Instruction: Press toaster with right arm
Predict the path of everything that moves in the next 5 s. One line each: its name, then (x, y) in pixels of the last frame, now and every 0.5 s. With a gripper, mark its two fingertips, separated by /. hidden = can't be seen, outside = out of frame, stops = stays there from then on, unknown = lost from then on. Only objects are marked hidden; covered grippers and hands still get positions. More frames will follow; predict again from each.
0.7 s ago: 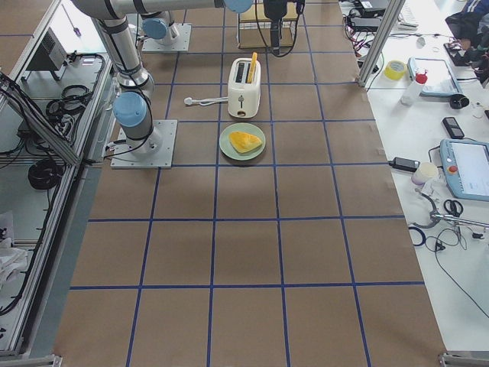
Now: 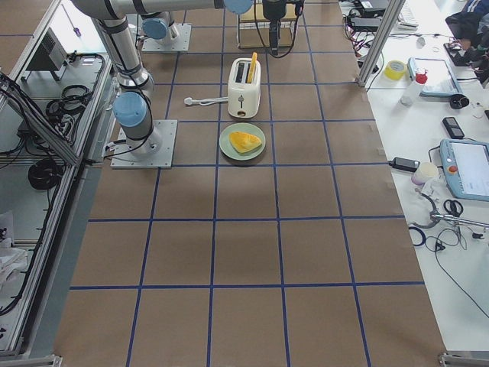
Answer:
black gripper: (274, 54)/(275, 54) (267, 60)/(269, 60) (261, 65)/(263, 65) (254, 80)/(256, 80) (247, 98)/(249, 98) (243, 107)/(245, 107) (242, 108)/(244, 108) (242, 109)/(243, 109) (242, 111)/(243, 111) (241, 113)/(243, 113) (241, 116)/(242, 116)

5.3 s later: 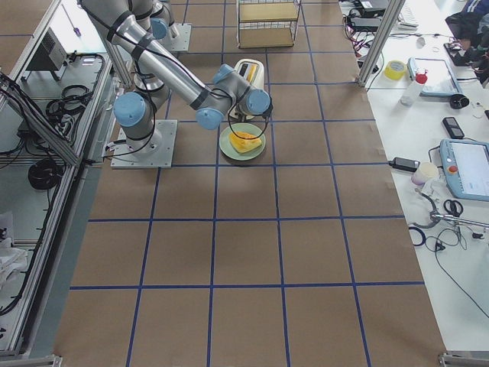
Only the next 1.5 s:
black gripper: (241, 117)/(242, 117) (246, 109)/(248, 109) (252, 79)/(253, 79) (254, 63)/(256, 63)

